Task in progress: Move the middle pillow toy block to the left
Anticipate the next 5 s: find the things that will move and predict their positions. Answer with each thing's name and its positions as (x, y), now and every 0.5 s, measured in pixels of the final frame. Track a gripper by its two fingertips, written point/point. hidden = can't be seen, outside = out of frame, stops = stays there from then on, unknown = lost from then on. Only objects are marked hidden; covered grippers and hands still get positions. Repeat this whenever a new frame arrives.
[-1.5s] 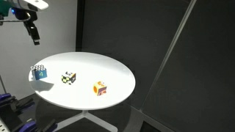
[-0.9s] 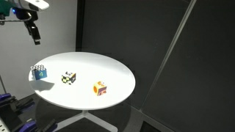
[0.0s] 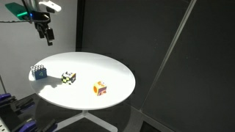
gripper: (50, 45)/(42, 39) (55, 51)/(48, 45) (64, 57)/(54, 52) (70, 62)/(60, 59) (70, 63)/(60, 59) (70, 65)/(60, 61) (72, 67)/(62, 63) (74, 70)/(64, 67) (73, 74)/(63, 71) (74, 75)/(64, 72) (75, 77)/(65, 74)

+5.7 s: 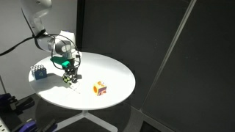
black and yellow checkered soft block: (70, 78) (76, 75) (82, 73) (84, 73) (84, 73) (84, 75) (84, 79) (84, 83) (84, 89) (84, 91) (83, 93)
gripper: (73, 78)/(67, 76) (75, 76)/(73, 74) (82, 73)/(81, 71) (83, 73)/(83, 71) (83, 73)/(83, 72) (84, 74)/(84, 73) (83, 78)/(84, 76) (84, 82)/(85, 80) (84, 87)/(85, 85) (83, 90)/(86, 87) (81, 91)/(87, 85)

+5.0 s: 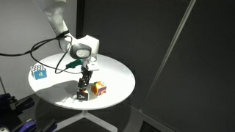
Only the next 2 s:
gripper: (81, 91)/(87, 85) (82, 85)/(86, 79) (79, 78)/(80, 72) (73, 73)/(69, 68) (68, 69)/(60, 65)

